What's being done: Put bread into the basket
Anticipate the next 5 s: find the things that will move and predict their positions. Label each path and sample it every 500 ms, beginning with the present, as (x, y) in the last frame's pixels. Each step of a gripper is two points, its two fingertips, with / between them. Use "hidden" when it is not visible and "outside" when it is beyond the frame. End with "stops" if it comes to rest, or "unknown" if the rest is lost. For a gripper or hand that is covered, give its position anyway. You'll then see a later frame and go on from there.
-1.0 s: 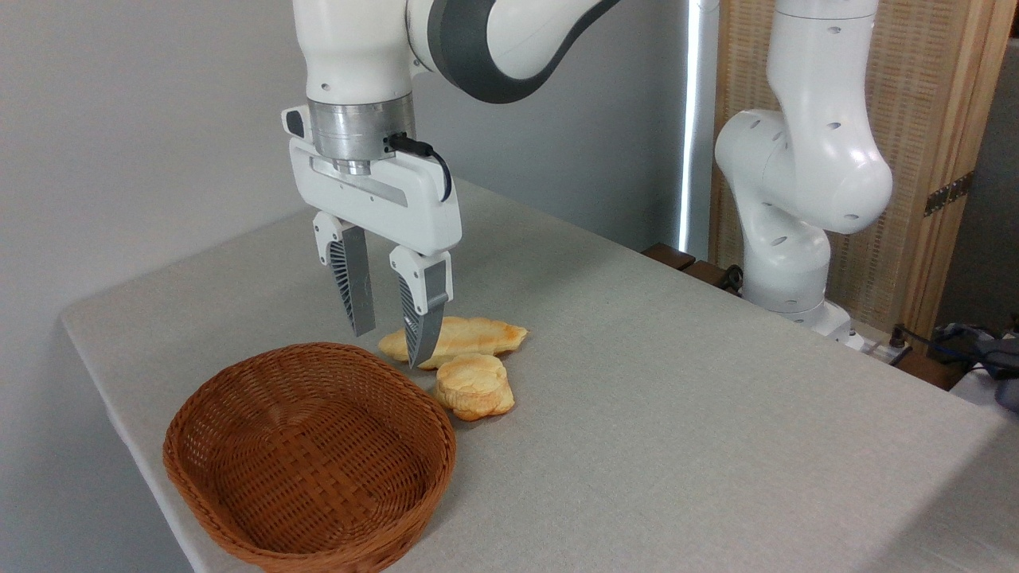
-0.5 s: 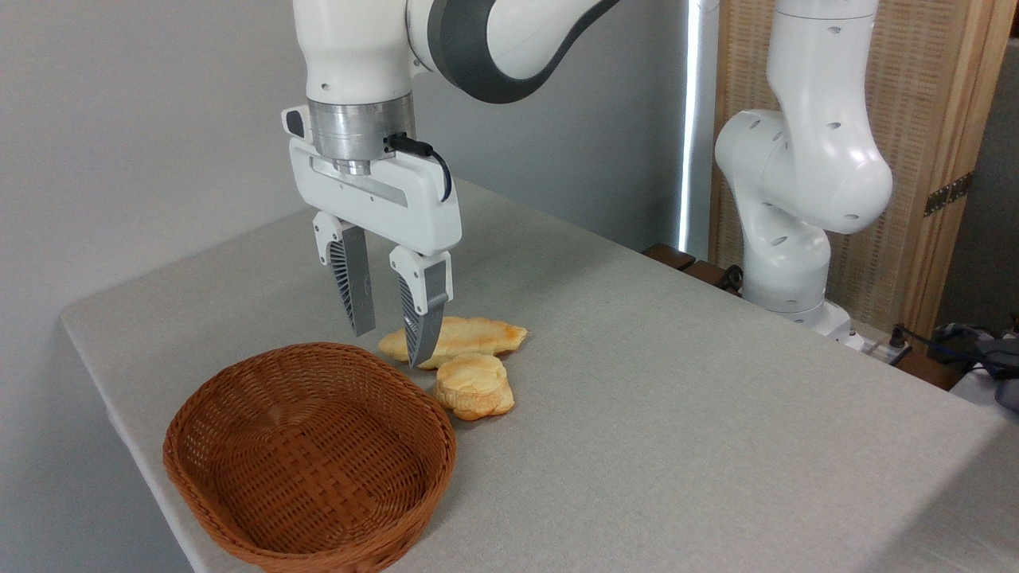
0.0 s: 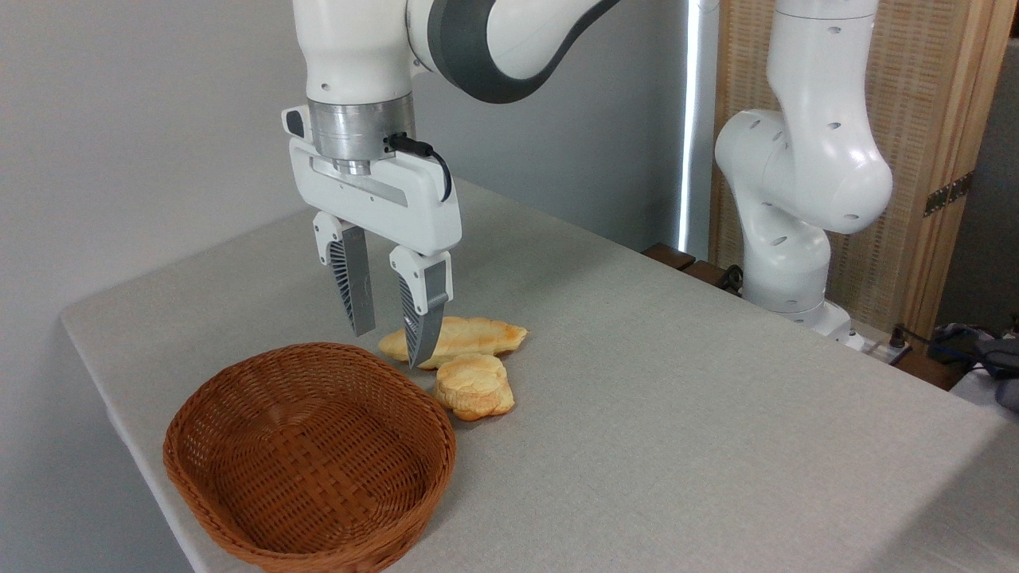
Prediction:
robot gripper: (363, 333)/(417, 366) (363, 333)/(417, 366) (363, 334)/(417, 367) (376, 333)/(427, 367) (403, 329)/(447, 366) (455, 337)/(487, 376) (470, 355)/(497, 393) (461, 360)/(487, 398) (456, 365)/(482, 403) stops

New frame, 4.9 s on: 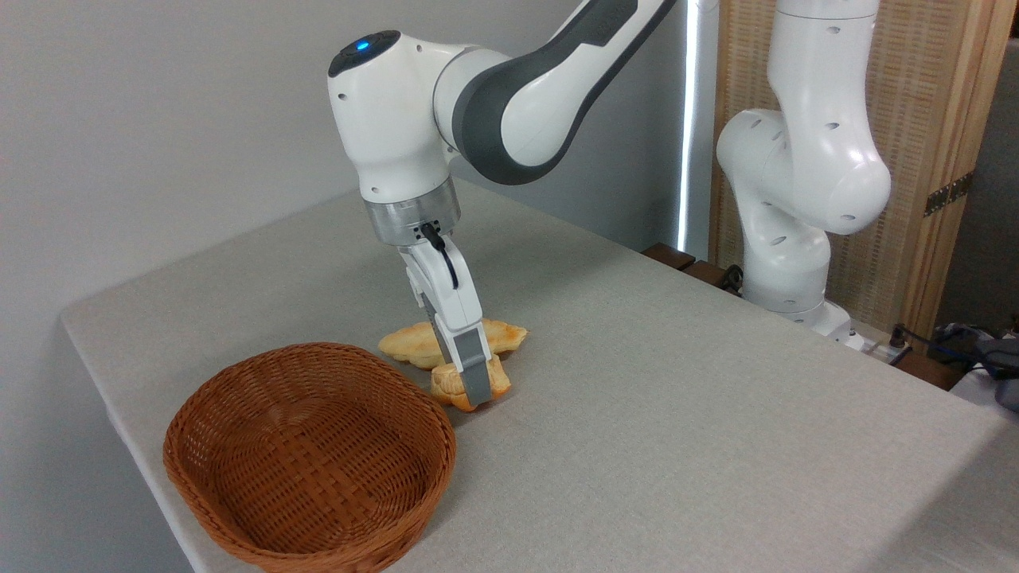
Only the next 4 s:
round bread roll: (470, 380) (471, 382) (470, 381) (468, 364) (415, 352) (356, 354) (324, 401) (275, 434) (236, 460)
robot gripper: (455, 366)/(481, 403) (459, 373)/(478, 399) (460, 373)/(476, 395) (459, 355)/(475, 377) (406, 343)/(423, 364) (348, 346)/(367, 367) (326, 387)/(346, 412) (323, 381)/(348, 418) (320, 376)/(350, 423)

